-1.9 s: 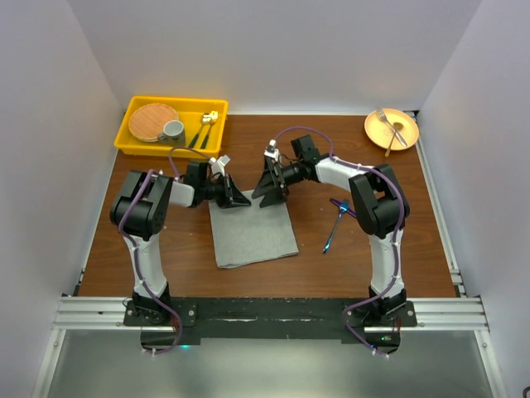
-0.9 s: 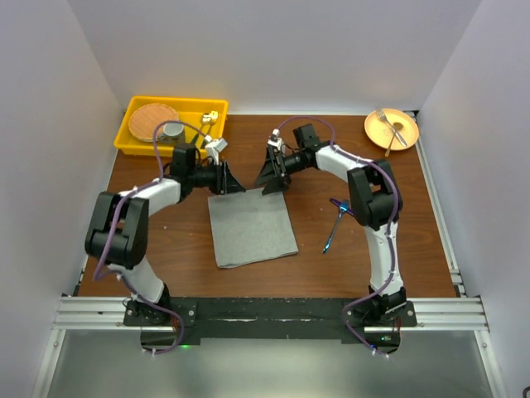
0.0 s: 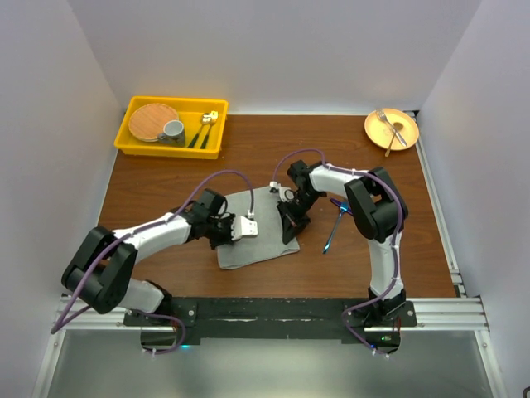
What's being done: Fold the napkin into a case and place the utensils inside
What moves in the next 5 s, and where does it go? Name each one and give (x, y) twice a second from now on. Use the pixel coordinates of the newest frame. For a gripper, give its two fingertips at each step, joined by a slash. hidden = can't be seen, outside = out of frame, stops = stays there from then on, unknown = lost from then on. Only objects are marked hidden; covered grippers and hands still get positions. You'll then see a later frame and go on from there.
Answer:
robot's left gripper: (233, 242)/(233, 242) (243, 248)/(243, 254) (249, 275)/(247, 280) (257, 273)/(255, 280) (256, 277)/(255, 279) (254, 271)/(254, 271) (250, 228)/(250, 228) (245, 193)/(245, 193) (244, 189)/(244, 189) (243, 186)/(243, 186) (240, 183)/(242, 188)
robot's right gripper: (285, 242)/(285, 242) (281, 218)/(285, 215) (278, 227)/(283, 225) (278, 230)/(282, 228) (278, 230)/(282, 229) (278, 233)/(283, 231) (272, 218)/(280, 215) (276, 203)/(288, 201) (276, 207)/(288, 205) (278, 209)/(288, 208) (282, 213)/(287, 212)

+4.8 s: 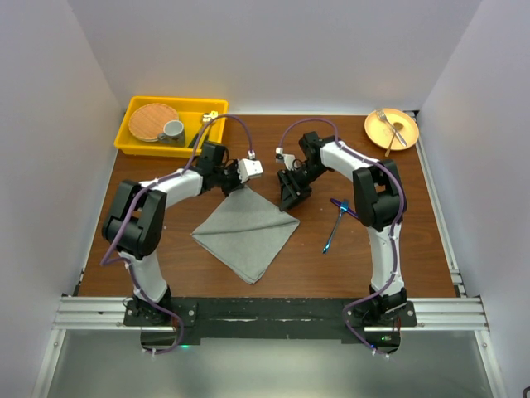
robot's left gripper: (244, 185)/(244, 186) (217, 175)/(221, 180) (228, 189)/(231, 195) (241, 188)/(244, 193) (247, 191)/(249, 196) (249, 190)/(249, 191) (248, 187)/(250, 192) (249, 192)/(249, 192) (247, 187)/(247, 187) stops
robot's right gripper: (280, 210)/(287, 209) (286, 223)/(287, 223) (280, 229)/(284, 230) (283, 217)/(287, 217) (284, 220)/(287, 220) (283, 220)/(287, 220) (283, 221)/(287, 221) (283, 221)/(287, 220) (282, 221)/(286, 221) stops

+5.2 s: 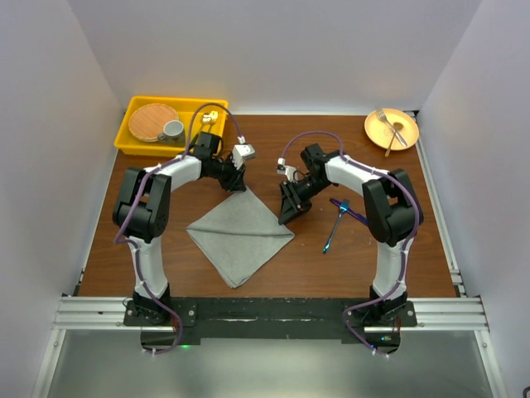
robot's left gripper: (245, 186)/(246, 188) (246, 186)/(246, 188) (245, 189)/(246, 190) (244, 187)/(244, 187) (243, 186)/(243, 186) (245, 187)/(245, 187) (241, 181)/(244, 184) (241, 213)/(245, 215) (254, 224)/(258, 223) (243, 232)/(247, 229) (229, 232)/(231, 228)
robot's right gripper: (279, 223)/(283, 223) (278, 221)/(282, 221) (278, 221)/(282, 221) (278, 222)/(282, 222) (274, 224)/(278, 224) (267, 225)/(271, 225) (267, 231)/(270, 231) stops

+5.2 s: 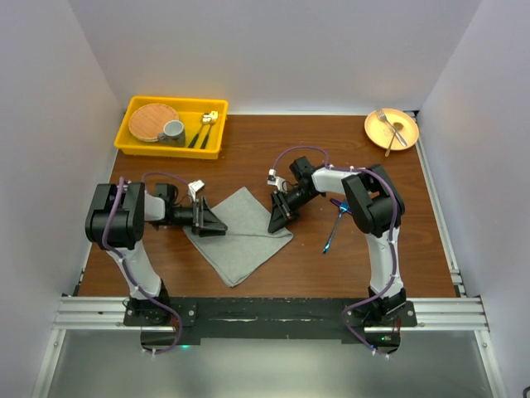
robot's left gripper: (224, 232)/(227, 227) (214, 228)/(216, 224) (226, 221)/(226, 221) (225, 223)/(225, 223) (225, 223)/(225, 223) (225, 222)/(225, 222) (221, 211)/(222, 211) (210, 219)/(211, 218) (207, 217)/(208, 216) (206, 227)/(206, 227) (217, 216)/(218, 216)
robot's right gripper: (270, 231)/(272, 231) (271, 231)/(273, 232) (264, 224)/(268, 225) (239, 230)/(246, 231) (256, 240)/(263, 243) (268, 242)/(274, 245) (270, 242)/(275, 244) (271, 241)/(276, 243) (270, 240)/(276, 242) (266, 224)/(271, 224) (268, 254)/(273, 254)

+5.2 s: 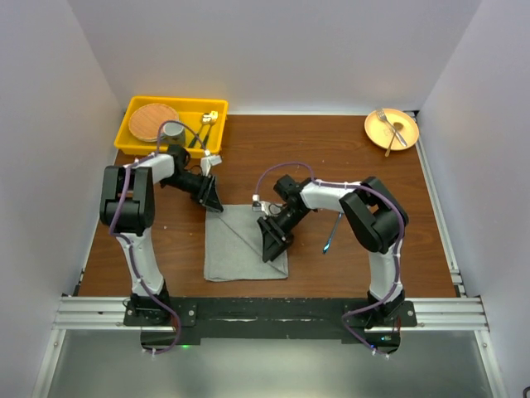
robot's left gripper: (220, 208)/(223, 209) (209, 193)/(214, 197) (219, 188)/(224, 194) (257, 196)/(260, 204) (265, 195)/(268, 203) (270, 200)/(271, 204) (270, 205)/(271, 206) (239, 184)/(241, 189) (217, 194)/(219, 203) (213, 201)/(214, 209) (211, 203)/(212, 209)
robot's right gripper: (264, 260)/(270, 259) (273, 197)/(282, 194) (276, 206)/(284, 202) (275, 207)/(280, 206) (273, 206)/(277, 205) (273, 207)/(277, 207) (275, 206)/(279, 205) (276, 204)/(276, 204) (274, 201)/(274, 201) stops

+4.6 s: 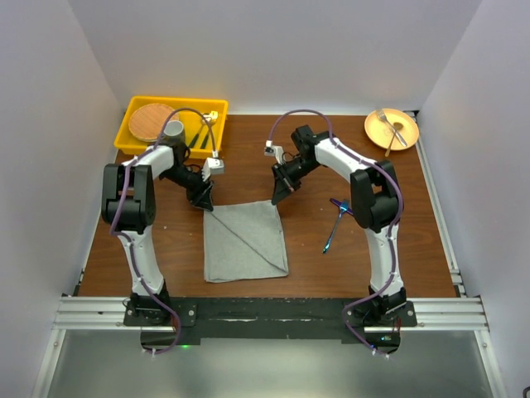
grey cloth napkin: (245, 242) (245, 242) (244, 237) (243, 231) (243, 221) (248, 183) (253, 148) (255, 167) (249, 212) (250, 223) (250, 224)
robot's left gripper: (212, 202)/(213, 209) (211, 203)/(212, 209) (210, 207)/(210, 212) (209, 210)/(209, 210) (206, 190)/(206, 190) (205, 176)/(205, 176) (212, 122)/(212, 122) (219, 196)/(219, 196) (216, 241)/(216, 241) (214, 245)/(212, 257) (238, 233)/(238, 243)
robot's right gripper: (273, 203)/(273, 203) (273, 201)/(273, 201) (272, 201)/(272, 201) (273, 200)/(273, 200) (278, 189)/(278, 189) (284, 173)/(284, 173) (289, 119)/(289, 119) (290, 193)/(290, 193) (285, 237)/(285, 237) (293, 267)/(286, 246) (295, 231)/(302, 224)

